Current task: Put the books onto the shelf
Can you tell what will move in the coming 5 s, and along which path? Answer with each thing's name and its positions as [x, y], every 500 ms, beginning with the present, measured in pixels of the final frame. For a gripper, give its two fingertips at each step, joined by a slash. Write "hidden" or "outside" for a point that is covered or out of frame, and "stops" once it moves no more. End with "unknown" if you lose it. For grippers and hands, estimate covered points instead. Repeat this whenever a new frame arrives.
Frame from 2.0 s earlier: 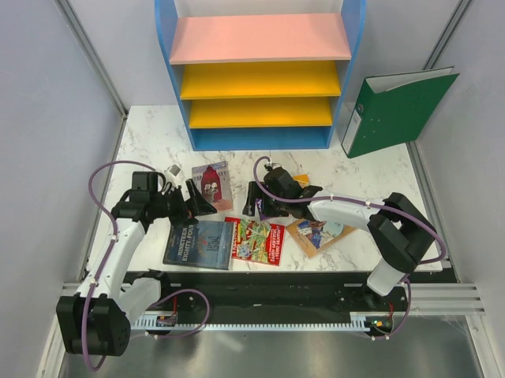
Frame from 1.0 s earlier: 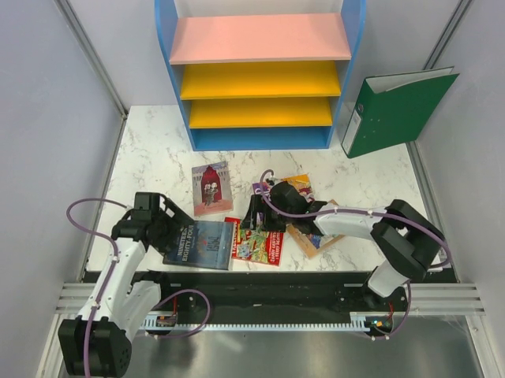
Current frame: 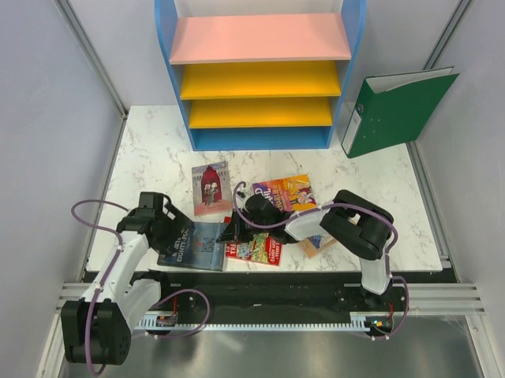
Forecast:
dark blue Nineteen Eighty-Four book: [193, 245] [223, 202] [237, 196] [247, 193] [252, 195] [257, 198] [260, 207] [261, 201] [262, 199] [264, 204] [266, 209]
robot's left gripper: [177, 248]/[193, 227] [177, 214]/[189, 198] [216, 227]/[225, 214] [244, 226]/[257, 215] [254, 229]/[263, 220] [256, 223]/[258, 220] [248, 224]/[257, 216] [253, 211]/[253, 211] [251, 208]/[252, 208] [250, 214]/[251, 213] [253, 223]/[256, 221]
robot's right gripper: [220, 241]/[221, 241] [239, 204]/[241, 205] [255, 203]/[257, 204] [262, 200]/[264, 202] [266, 203]/[267, 205] [272, 213]/[272, 215] [274, 223]/[275, 225] [273, 223]/[274, 225] [273, 227]/[280, 238] [283, 225]/[292, 235] [283, 225]/[288, 230]

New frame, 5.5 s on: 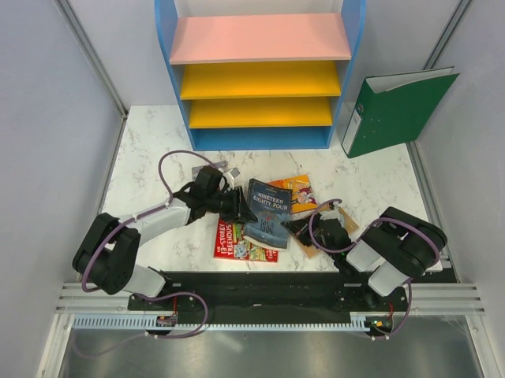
dark blue Nineteen Eighty-Four book: [267, 214] [266, 213] [266, 215] [274, 207] stops
robot's left gripper: [252, 222]/[257, 220] [247, 224]/[256, 222] [247, 233]/[256, 230] [256, 210]/[263, 208] [253, 209]/[267, 206] [237, 217]/[261, 213] [229, 231]/[251, 227] [243, 233]/[258, 228] [258, 234]/[258, 234] [234, 234]/[254, 228] [240, 225]/[259, 220]

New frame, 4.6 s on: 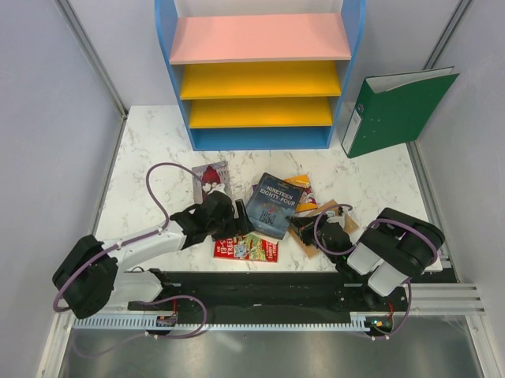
dark blue Nineteen Eighty-Four book: [274, 206] [274, 206] [273, 205] [267, 199] [270, 185] [281, 121] [289, 65] [299, 34] [278, 25] [276, 28] [273, 32]
robot's left gripper: [233, 233]/[253, 228] [244, 223]/[257, 220] [252, 220]/[255, 219] [250, 213]/[253, 213] [253, 201]/[256, 201] [262, 135]/[265, 134] [272, 81]/[274, 80] [273, 41]/[274, 38] [263, 36]/[264, 33] [265, 39]/[265, 28] [267, 40]/[266, 14]
robot's right gripper: [287, 218]/[287, 218] [285, 221]/[285, 221] [285, 221]/[285, 221] [275, 195]/[288, 202] [297, 198]/[318, 206] [301, 201]/[323, 209] [300, 203]/[322, 211] [297, 205]/[319, 212] stops

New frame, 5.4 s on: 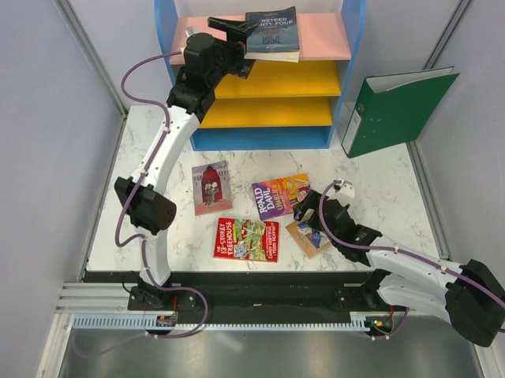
robot's left gripper: [257, 52]/[258, 22] [255, 70]/[258, 42] [243, 78]/[252, 56] [249, 76]/[249, 76] [256, 76]/[256, 76] [264, 62]/[264, 62] [266, 88]/[266, 88] [234, 196]/[234, 196] [216, 247]/[224, 240] [215, 256]/[224, 249] [216, 255]/[226, 249]
robot's right gripper: [295, 206]/[317, 214] [295, 207]/[317, 214] [294, 207]/[316, 214] [293, 207]/[315, 214] [293, 207]/[315, 214] [293, 207]/[315, 214] [293, 208]/[315, 215] [284, 216]/[306, 221] [257, 223]/[279, 224] [256, 227]/[270, 227] [251, 233]/[257, 232]

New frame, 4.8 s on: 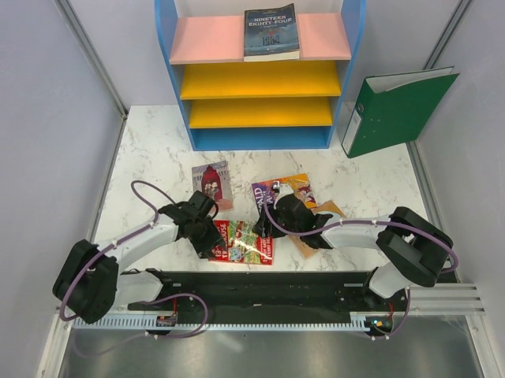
red 13-Storey Treehouse book: [241, 242] [239, 242] [256, 211] [275, 195] [288, 194] [294, 192] [294, 191] [292, 200] [289, 208] [283, 209] [280, 210]
robot's left gripper: [216, 255]/[225, 249] [212, 245]/[223, 239] [209, 232]/[223, 221] [246, 225]/[260, 217] [272, 214]/[285, 208] [288, 210]/[296, 207] [284, 202]/[288, 201] [277, 197]/[280, 196] [275, 205]/[278, 204] [270, 211]/[279, 208] [261, 222]/[273, 219]
robot's right gripper: [253, 230]/[264, 228] [251, 233]/[253, 233] [266, 201]/[269, 202] [292, 196]/[294, 197] [300, 192]/[302, 194] [307, 192]/[310, 194] [305, 200]/[312, 205] [300, 208]/[313, 216] [297, 216]/[308, 221] [300, 216]/[300, 217] [297, 215]/[297, 215]

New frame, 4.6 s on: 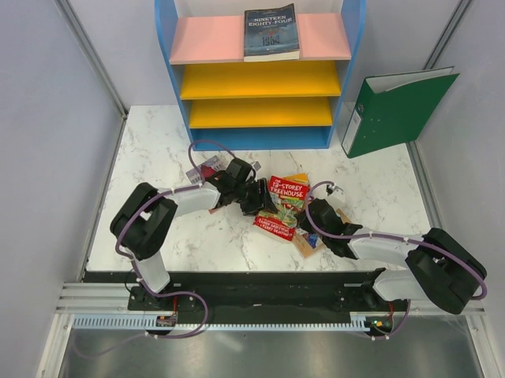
red 13-Storey Treehouse book: [282, 209] [279, 210] [274, 198] [268, 186] [265, 160] [268, 112] [271, 64] [274, 33] [275, 38] [276, 43] [276, 44]
robot's left gripper: [266, 215]/[277, 212] [260, 226]/[270, 223] [263, 234]/[269, 232] [268, 229]/[270, 228] [252, 190]/[254, 189] [260, 111]/[262, 111] [264, 68]/[265, 66] [268, 65]/[268, 62] [267, 70]/[268, 67] [267, 75]/[267, 68] [263, 83]/[264, 72]
robot's right gripper: [297, 215]/[297, 215] [297, 216]/[297, 216] [298, 216]/[298, 216] [297, 215]/[300, 216] [294, 210]/[307, 217] [293, 213]/[307, 220] [291, 214]/[305, 221] stops

